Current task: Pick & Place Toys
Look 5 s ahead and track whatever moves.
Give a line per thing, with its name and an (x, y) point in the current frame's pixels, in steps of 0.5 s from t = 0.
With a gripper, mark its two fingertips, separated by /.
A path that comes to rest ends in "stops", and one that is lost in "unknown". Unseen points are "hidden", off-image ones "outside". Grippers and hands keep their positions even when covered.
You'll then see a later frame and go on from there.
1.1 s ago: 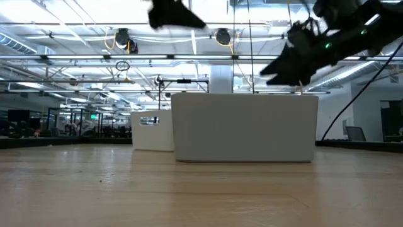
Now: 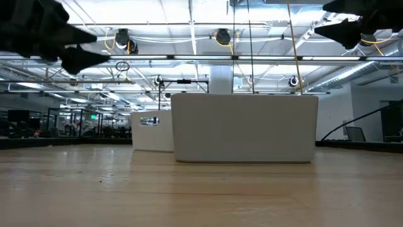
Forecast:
robot's left gripper: (110, 57)/(97, 37) (107, 67)/(96, 49) (107, 68)/(96, 50) (107, 70)/(96, 53) stops
robot's right gripper: (324, 7)/(316, 29) (320, 31)/(313, 47) (314, 50)/(307, 63) (314, 56)/(308, 67) stops

